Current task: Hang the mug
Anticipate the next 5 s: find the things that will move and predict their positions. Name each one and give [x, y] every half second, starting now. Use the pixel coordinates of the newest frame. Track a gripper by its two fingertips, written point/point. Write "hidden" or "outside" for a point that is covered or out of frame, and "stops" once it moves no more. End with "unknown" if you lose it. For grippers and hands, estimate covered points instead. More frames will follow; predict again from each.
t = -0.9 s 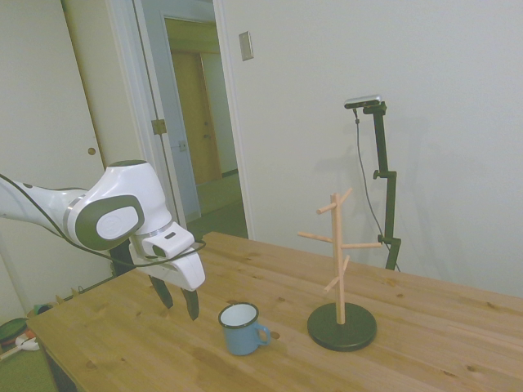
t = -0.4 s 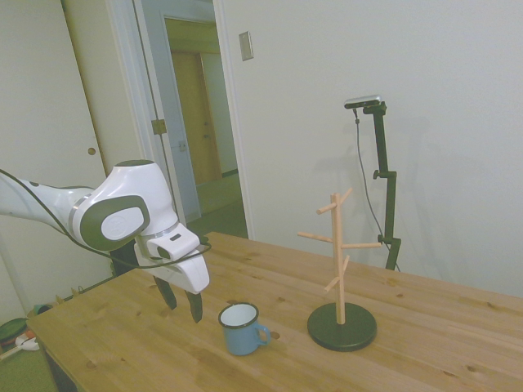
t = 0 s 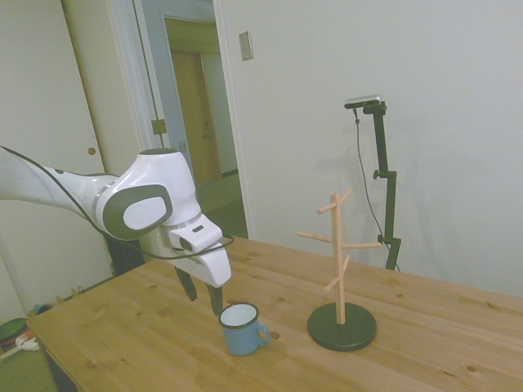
blue mug: [242, 329] [242, 329] [242, 329] [242, 329] [245, 331] [244, 335] [237, 342] [226, 335] [223, 288] [228, 248] [241, 217]
gripper: [220, 311]/[197, 297] [232, 312]/[209, 298] [236, 320]/[214, 305] [236, 324]/[214, 310] [233, 325]/[216, 315] [230, 326]/[224, 322] [227, 324]/[226, 323] [212, 312]/[212, 312] [211, 274]/[211, 274] [207, 224]/[207, 224] [225, 196]/[225, 196]

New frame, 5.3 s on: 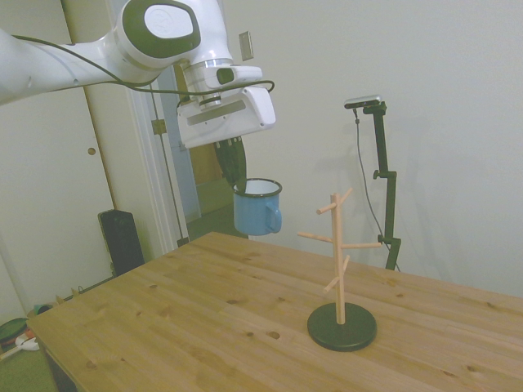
blue mug: [257, 207] [278, 201] [287, 200] [296, 199] [303, 199] [306, 199] [309, 204] [311, 210] [314, 216] [325, 229] [330, 237]
gripper: [242, 189]/[242, 189] [261, 183]/[260, 183] [270, 184]/[269, 184] [277, 183]/[277, 183] [285, 182]/[285, 182] [288, 183]/[288, 183] [291, 183]/[291, 183] [296, 183]/[295, 183] [296, 182]/[295, 182] [303, 177]/[287, 180] [276, 163]/[251, 165]

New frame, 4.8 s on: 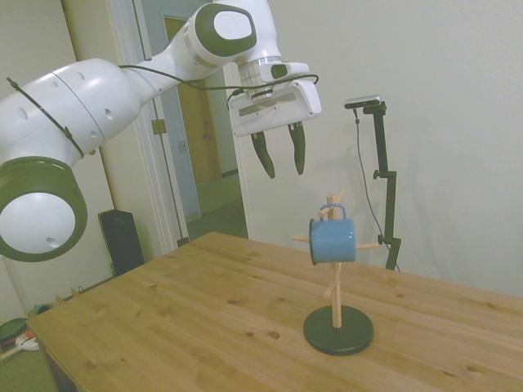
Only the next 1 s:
gripper: [294, 170]/[273, 172] [263, 165]/[234, 166] [252, 217]/[225, 213]

